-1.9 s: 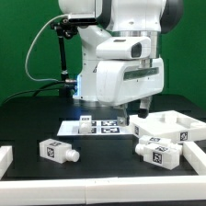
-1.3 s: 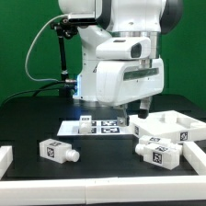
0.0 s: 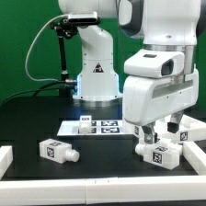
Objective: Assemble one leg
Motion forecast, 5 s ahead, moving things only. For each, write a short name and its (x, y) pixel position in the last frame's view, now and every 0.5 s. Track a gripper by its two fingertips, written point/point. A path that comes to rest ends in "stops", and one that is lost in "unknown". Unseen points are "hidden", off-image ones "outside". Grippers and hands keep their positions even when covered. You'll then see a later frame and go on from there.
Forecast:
white table leg with tags: (158, 155) (158, 155) (157, 155) (142, 150) (117, 141) (92, 132) (74, 128) (66, 127) (49, 129) (39, 131) (39, 131)
gripper: (153, 142)/(171, 132) (161, 161)/(179, 150) (163, 168)/(177, 159) (154, 164)/(161, 158) (112, 141)/(120, 137) (110, 141)/(118, 137) (72, 135)/(83, 131) (65, 132)/(76, 129) (37, 134)/(49, 131) (32, 137)/(52, 132) (60, 125)/(87, 118)

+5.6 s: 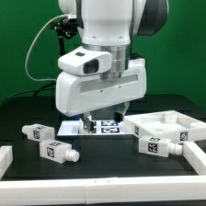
white table leg with tags: (160, 146) (160, 146) (160, 146) (159, 145) (155, 144) (155, 144) (155, 144) (155, 144) (154, 144) (145, 142) (123, 136)
gripper: (92, 130)/(117, 122) (154, 140)/(174, 135) (162, 147)/(180, 141) (163, 149)/(178, 144) (149, 142)/(149, 141) (128, 138)/(128, 138) (144, 134)/(166, 131) (151, 137)/(177, 132) (136, 149)/(164, 145) (137, 149)/(149, 147) (110, 142)/(122, 140)

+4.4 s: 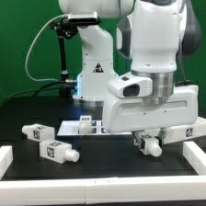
white table leg with tags: (149, 144) (128, 137) (119, 136) (112, 132) (109, 131) stops
white square tabletop: (168, 125) (168, 125) (168, 125) (168, 125) (168, 125) (168, 125) (168, 125) (168, 126) (164, 115) (148, 101) (143, 109)
gripper: (143, 148)/(156, 146) (111, 145)/(123, 143) (112, 139)/(124, 137) (102, 135)/(113, 134) (103, 134)/(114, 133) (125, 113)/(149, 110) (130, 131)/(152, 127) (135, 132)/(147, 130) (132, 118)/(134, 118) (102, 97)/(104, 97) (101, 105)/(103, 105)

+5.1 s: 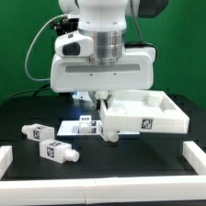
white square tabletop: (143, 111) (142, 124) (143, 146) (147, 158) (154, 162) stops
gripper: (100, 111)/(103, 111) (95, 121)/(98, 121) (94, 136)/(97, 136) (106, 162)/(109, 162) (105, 166)/(109, 166) (86, 142)/(110, 142) (75, 129)/(110, 128) (49, 121)/(78, 117) (53, 122)/(81, 117) (34, 129)/(60, 123) (29, 134)/(54, 128)

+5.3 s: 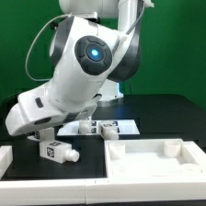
white table leg with tags: (39, 132) (42, 132) (65, 107) (64, 105) (112, 100) (116, 106) (152, 122) (172, 131) (181, 138) (189, 145) (191, 147)
gripper: (31, 133)/(56, 127) (36, 132)/(51, 128) (59, 109)/(71, 106) (58, 102)/(71, 100) (101, 95)/(117, 94) (98, 93)/(115, 92) (149, 108)/(167, 108) (152, 114)/(171, 114) (180, 124)/(197, 123) (182, 130)/(200, 130) (184, 135)/(202, 135)

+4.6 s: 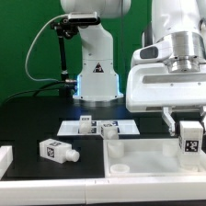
gripper: (181, 133)/(199, 132) (184, 135)/(202, 135) (169, 136)/outside (170, 136)/outside (169, 138)/(204, 137) (180, 137)/(198, 139) (178, 137)/(186, 141) (177, 135)/(186, 141) (178, 132)/outside (174, 134)/outside (185, 134)/(204, 136)

